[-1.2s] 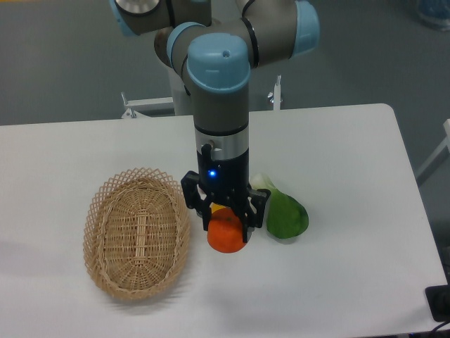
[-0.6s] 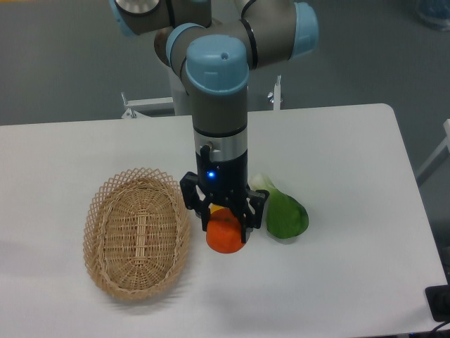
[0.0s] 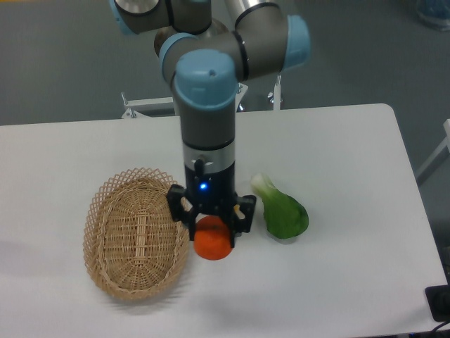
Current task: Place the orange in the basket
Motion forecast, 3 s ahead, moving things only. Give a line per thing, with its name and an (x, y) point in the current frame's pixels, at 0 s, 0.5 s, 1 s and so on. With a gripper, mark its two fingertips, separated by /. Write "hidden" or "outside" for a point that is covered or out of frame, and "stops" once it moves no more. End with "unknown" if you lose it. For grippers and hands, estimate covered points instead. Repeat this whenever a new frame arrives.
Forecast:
orange: (213, 239) (159, 254) (146, 251) (140, 250) (143, 253) stops
gripper: (233, 243)/(197, 236) (178, 257)/(144, 251) (153, 254)/(125, 243) (151, 254)/(121, 242) (151, 257)/(116, 241) (160, 250)/(126, 230) (171, 241)/(136, 222)

